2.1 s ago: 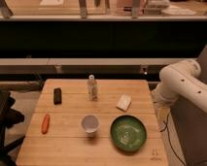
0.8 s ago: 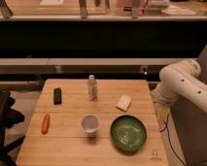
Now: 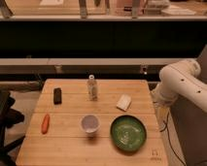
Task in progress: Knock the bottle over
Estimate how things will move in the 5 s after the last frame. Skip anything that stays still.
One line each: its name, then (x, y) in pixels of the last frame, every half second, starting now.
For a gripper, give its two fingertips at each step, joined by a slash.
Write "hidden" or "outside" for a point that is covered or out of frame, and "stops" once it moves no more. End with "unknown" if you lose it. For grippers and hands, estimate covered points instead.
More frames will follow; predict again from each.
robot's right gripper: (159, 118)/(153, 95) (150, 107)/(144, 86) (145, 104)/(139, 83) (143, 101)/(136, 81) (140, 99)/(133, 79) (139, 98)/(132, 79) (139, 97)/(131, 78) (138, 96)/(129, 78) (136, 96)/(128, 77) (136, 96)/(127, 77) (135, 95)/(126, 77)

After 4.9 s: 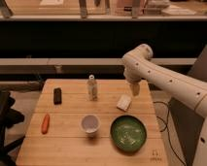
robot's right gripper: (135, 95)/(126, 77) (134, 95)/(125, 77) (133, 95)/(124, 77) (132, 95)/(123, 77) (131, 95)/(122, 77) (130, 94)/(122, 78) (128, 93)/(122, 80) (125, 88)/(124, 85) (125, 85)/(125, 84) (125, 84)/(124, 83) (125, 83)/(124, 82)

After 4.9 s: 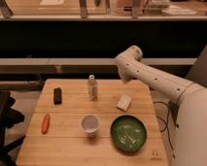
clear plastic bottle: (93, 88) (93, 88) (93, 88) (93, 88) (93, 88) (93, 88) (93, 88) (93, 88) (92, 88) (91, 89) (86, 89)
robot's right gripper: (125, 83)/(124, 82) (125, 82)/(124, 81) (125, 81)/(124, 80) (124, 80)/(124, 79) (123, 81)/(122, 80) (121, 82)/(120, 81) (117, 82)/(116, 81) (114, 83)/(113, 82) (109, 85)/(108, 84) (100, 87)/(99, 87) (94, 90)/(93, 89)

